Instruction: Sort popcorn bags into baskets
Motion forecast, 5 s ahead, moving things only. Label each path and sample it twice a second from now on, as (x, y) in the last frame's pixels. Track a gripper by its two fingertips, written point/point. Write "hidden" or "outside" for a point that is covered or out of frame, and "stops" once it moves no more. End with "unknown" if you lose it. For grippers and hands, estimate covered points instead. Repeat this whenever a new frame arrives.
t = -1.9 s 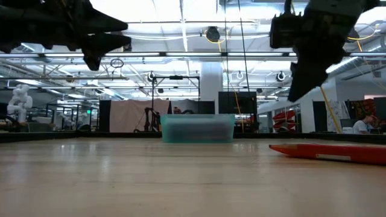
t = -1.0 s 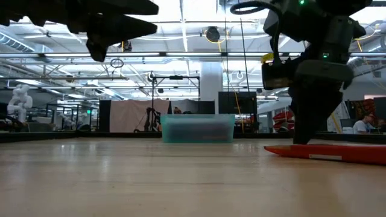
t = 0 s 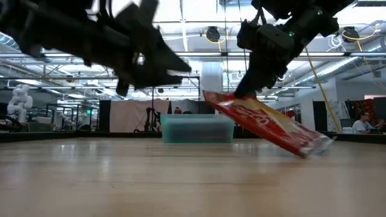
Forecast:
red popcorn bag: (266, 124) (248, 111) (230, 98) (215, 98) (199, 98) (188, 91) (190, 59) (193, 37) (196, 25) (196, 20) (195, 34)
robot's left gripper: (182, 79)/(190, 68) (201, 94)/(219, 75) (215, 94)/(224, 86) (205, 84)/(205, 83) (181, 85)/(181, 85) (176, 91)/(176, 91) (147, 95)/(154, 98) (151, 90)/(159, 89) (174, 71)/(182, 58) (181, 32)/(182, 19) (177, 37)/(177, 35)
robot's right gripper: (237, 97)/(237, 97) (230, 71)/(230, 71) (224, 56)/(224, 56) (237, 49)/(236, 52) (199, 47)/(198, 56) (193, 87)/(193, 88) (208, 60)/(208, 60) (206, 30)/(206, 31) (204, 27)/(205, 28) (205, 16)/(205, 17) (204, 34)/(205, 41)

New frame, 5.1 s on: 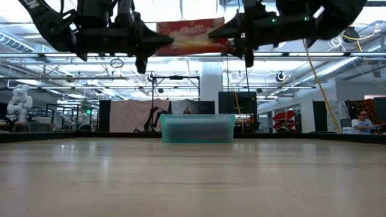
red popcorn bag: (194, 37) (196, 47) (198, 57) (197, 99) (198, 106) (200, 112) hidden hidden hidden hidden hidden
robot's left gripper: (174, 42)/(173, 40) (170, 47)/(170, 45) (163, 70)/(167, 61) (153, 79)/(157, 70) (155, 72)/(157, 64) (154, 71)/(155, 61) (156, 67)/(158, 57) (157, 63)/(158, 52) (156, 62)/(158, 51) (153, 53)/(154, 48) (138, 74)/(139, 74)
robot's right gripper: (207, 36)/(209, 45) (208, 42)/(209, 47) (212, 52)/(212, 53) (209, 92)/(209, 92) (208, 100)/(209, 101) (215, 100)/(221, 105) (210, 86)/(213, 89) (199, 120)/(200, 120) (196, 112)/(196, 112) (210, 64)/(210, 64) (249, 72)/(249, 72)

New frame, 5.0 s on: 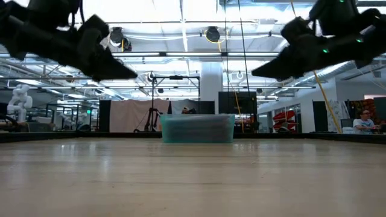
robot's left gripper: (138, 74)/(139, 74) (129, 87)/(129, 87) (124, 84)/(124, 84) (112, 78)/(112, 78) (106, 62)/(106, 62) (101, 56)/(101, 56) (94, 59)/(94, 59) (89, 46)/(89, 46) (86, 47)/(86, 47) stops
robot's right gripper: (249, 72)/(249, 72) (274, 81)/(274, 81) (286, 76)/(286, 76) (298, 65)/(298, 65) (303, 55)/(303, 55) (301, 49)/(301, 49) stops

